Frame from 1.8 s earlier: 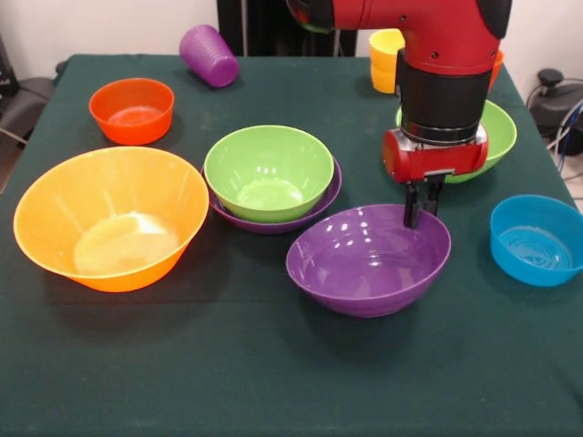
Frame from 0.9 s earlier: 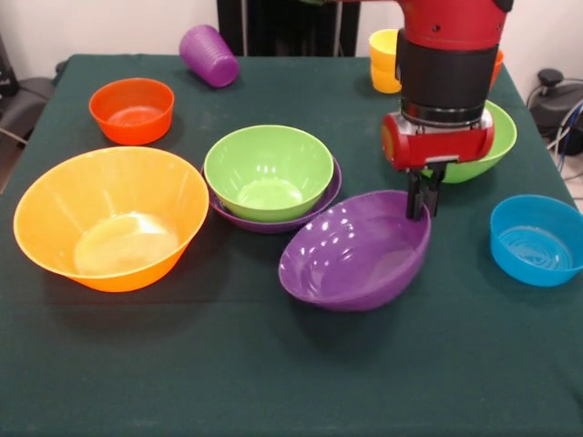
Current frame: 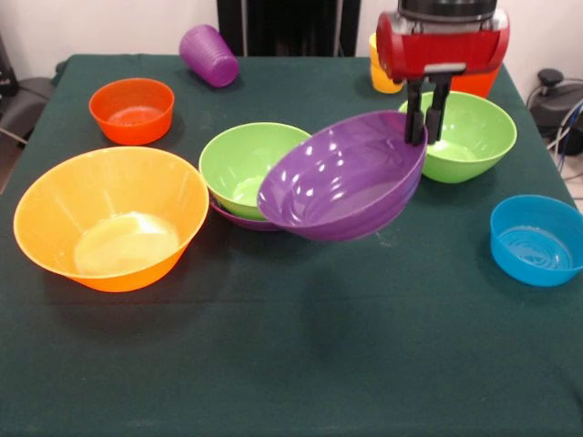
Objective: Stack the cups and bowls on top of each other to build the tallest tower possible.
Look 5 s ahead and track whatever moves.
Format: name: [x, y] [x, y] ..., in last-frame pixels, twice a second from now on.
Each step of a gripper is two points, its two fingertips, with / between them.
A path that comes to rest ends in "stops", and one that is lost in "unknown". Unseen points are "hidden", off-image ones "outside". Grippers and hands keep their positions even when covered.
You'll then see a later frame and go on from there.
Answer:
purple bowl: [343, 177] [344, 136] [325, 113] [293, 113] [268, 118] [264, 136] [267, 150] [268, 155] stops
gripper: [429, 140]/[429, 140] [435, 99]/[435, 99] [411, 80]/[411, 80] [367, 77]/[367, 77] [340, 98]/[340, 98] [336, 114]/[336, 114] [352, 118]/[319, 117] [345, 116]/[309, 114] [340, 113]/[304, 111] [341, 104]/[304, 101] [343, 95]/[306, 93]

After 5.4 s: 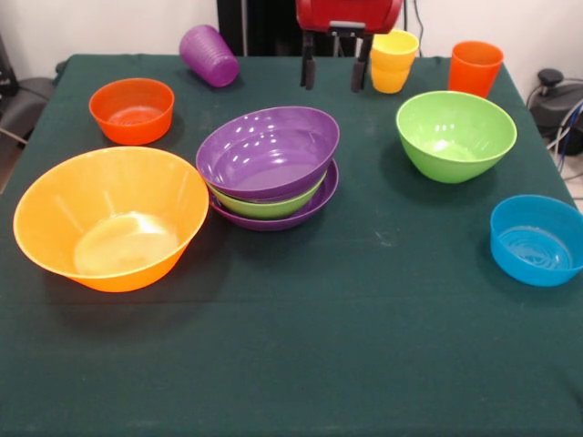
gripper: [354, 89]/[318, 87] [383, 82]/[348, 82] [400, 78]/[367, 77] [400, 85]/[367, 82] [396, 100]/[364, 97] [406, 101]/[376, 98] [415, 99]/[384, 96] [411, 107]/[381, 103] [406, 110]/[376, 106] [405, 106]/[375, 102] [434, 92]/[402, 88]

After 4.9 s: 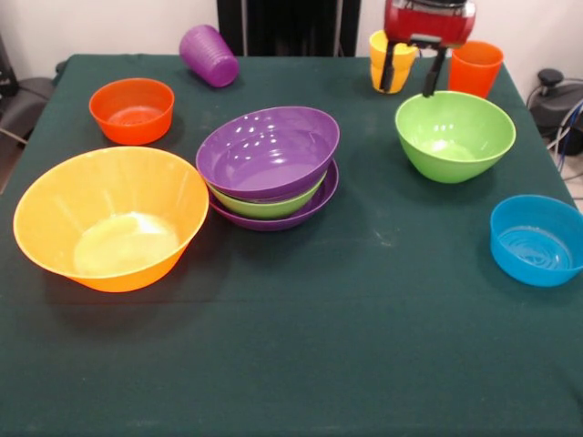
gripper: [428, 94]/[396, 90] [463, 82]/[430, 78] [498, 106]/[465, 102] [511, 149]/[476, 144] [522, 171]/[487, 166] [529, 193]/[492, 188] [490, 224]/[452, 217] [462, 235]/[427, 228] [476, 233]/[441, 226] [490, 230]/[455, 224] [490, 230]/[455, 224]

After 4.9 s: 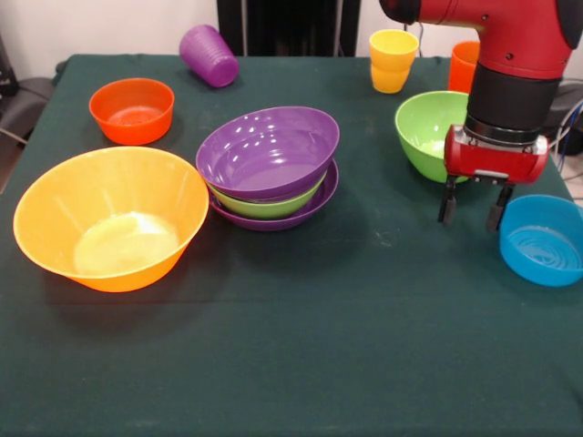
blue bowl: [549, 240] [549, 240] [549, 240] [549, 240] [549, 240] [549, 240] [549, 240] [549, 240] [546, 239] [539, 233] [535, 242]
gripper: [490, 230]/[455, 224] [485, 231]/[450, 225] [495, 224]/[456, 218] [510, 208]/[469, 202] [512, 205]/[471, 199] [518, 207]/[479, 201] [518, 212]/[481, 207] [509, 219]/[473, 214] [502, 225]/[467, 220] [497, 232]/[463, 227] [501, 232]/[467, 227]

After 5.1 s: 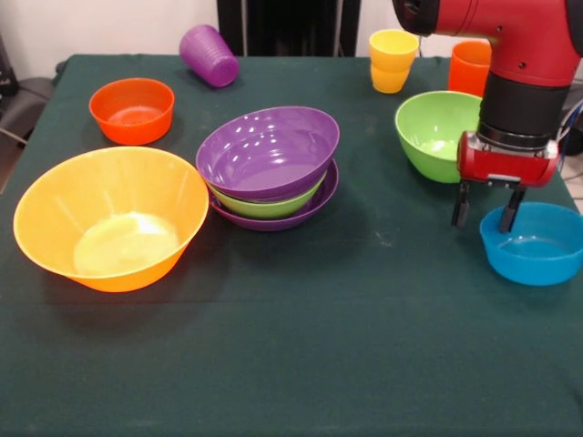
blue bowl: [534, 244] [536, 254] [536, 254] [538, 252] [547, 251] [552, 238] [552, 204] [528, 145] [504, 107] [469, 73] [410, 74]
gripper: [501, 232]/[467, 227] [507, 232]/[472, 227] [511, 234]/[477, 229] [510, 243]/[476, 239] [504, 251]/[504, 251] [506, 252]/[506, 252] [507, 227]/[507, 227] [480, 158]/[480, 158] [448, 121]/[448, 121] [422, 81]/[422, 81] [364, 79]/[364, 79]

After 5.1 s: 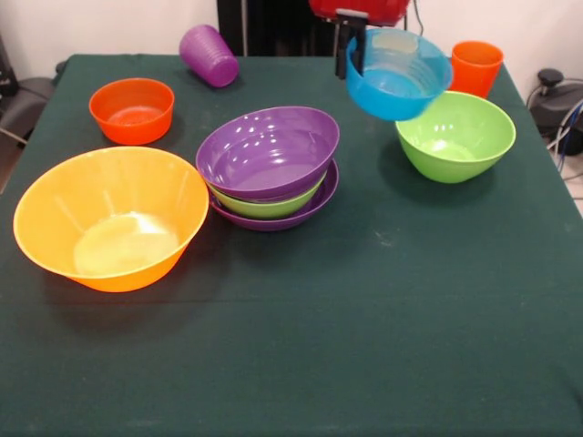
blue bowl: [398, 75] [368, 72] [340, 74] [327, 92] [323, 112] [314, 111] [298, 100] [275, 104] [264, 117] [266, 125] [271, 128]
gripper: [354, 78]/[354, 78] [327, 72]/[327, 72] [298, 76]/[298, 76] [285, 98]/[285, 98] [281, 120]/[281, 120] [273, 119]/[273, 119] [257, 105]/[257, 105] [234, 109]/[234, 109] [224, 125]/[224, 125] [230, 133]/[230, 133] [236, 136]/[236, 136]

